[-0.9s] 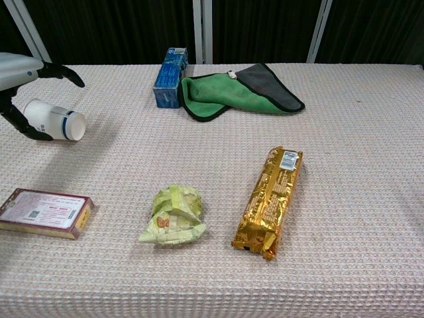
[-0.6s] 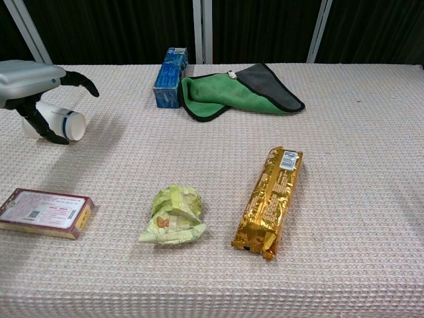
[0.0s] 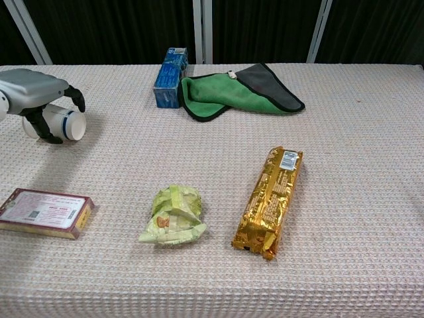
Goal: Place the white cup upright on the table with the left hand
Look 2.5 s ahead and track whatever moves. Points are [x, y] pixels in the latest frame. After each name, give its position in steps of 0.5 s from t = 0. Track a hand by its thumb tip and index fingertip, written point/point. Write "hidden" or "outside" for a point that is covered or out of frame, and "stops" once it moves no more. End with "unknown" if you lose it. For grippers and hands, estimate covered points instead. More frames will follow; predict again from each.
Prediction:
white paper cup with blue stripe: [54, 121] [63, 109] [101, 102] [97, 113] [87, 119] [87, 119]
left robot hand: [62, 142]/[83, 111] [80, 124]/[89, 96] [118, 100]/[108, 74] [113, 115]/[107, 85] [72, 97]/[79, 72] outside

